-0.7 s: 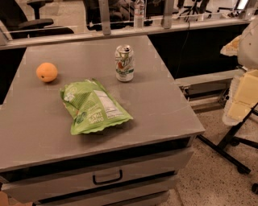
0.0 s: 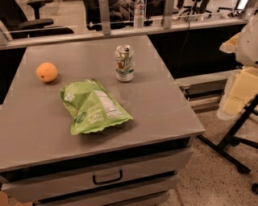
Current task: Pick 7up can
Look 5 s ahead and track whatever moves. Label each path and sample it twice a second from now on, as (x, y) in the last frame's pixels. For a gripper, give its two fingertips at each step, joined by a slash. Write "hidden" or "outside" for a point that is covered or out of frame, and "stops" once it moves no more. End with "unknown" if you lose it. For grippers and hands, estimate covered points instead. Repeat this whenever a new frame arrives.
robot gripper: (223, 117)/(221, 108) (205, 97)/(203, 90) (187, 76)/(184, 71) (180, 73)/(178, 68) (174, 70)/(173, 65) (165, 67)/(164, 63) (150, 67)/(151, 62) (134, 67)/(137, 60) (124, 67)/(127, 60) (118, 66)/(121, 58) (117, 60)/(121, 54)

